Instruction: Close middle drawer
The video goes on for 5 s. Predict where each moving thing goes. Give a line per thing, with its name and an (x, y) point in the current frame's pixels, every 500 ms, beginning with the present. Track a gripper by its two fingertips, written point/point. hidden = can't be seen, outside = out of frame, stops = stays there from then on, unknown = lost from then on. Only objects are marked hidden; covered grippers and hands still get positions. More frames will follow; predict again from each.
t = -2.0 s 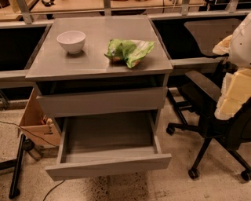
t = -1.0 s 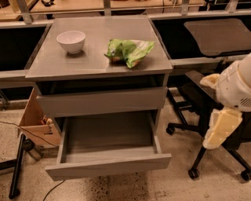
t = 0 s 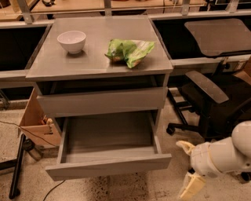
grey wooden drawer: (109, 145) (109, 145) (109, 145) (109, 145) (109, 145) (109, 145) (109, 145) (109, 145) (109, 143) (108, 141) (108, 138)
robot gripper: (177, 143)/(182, 199) (169, 152)/(172, 199) (166, 156)/(169, 199) (162, 160)/(166, 199) (159, 164)/(162, 199) (154, 170)/(156, 199) (147, 178)/(145, 196) (138, 178)/(139, 184) (135, 173)/(136, 176) (133, 166)/(135, 169) (133, 161)/(134, 163)

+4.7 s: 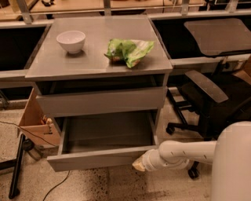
grey wooden drawer: (108, 140) (108, 137) (108, 133) (108, 129) (107, 125) (106, 124) (104, 122) stops
robot gripper: (133, 164)/(135, 166) (132, 159)/(134, 162) (131, 155)/(133, 158) (130, 152)/(132, 154) (129, 148)/(130, 150) (129, 145)/(130, 147) (129, 141)/(130, 143) (132, 140)/(134, 142) (144, 144)/(145, 146) (155, 148)/(156, 151) (162, 153)/(163, 155)

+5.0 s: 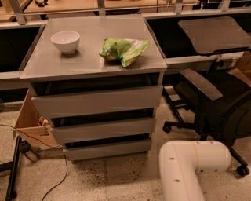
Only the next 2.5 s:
robot gripper: (162, 153)/(163, 155) (155, 154)/(156, 157) (149, 159)/(151, 161) (147, 166)/(150, 169) (148, 163)/(151, 166) (148, 164)/(150, 167)

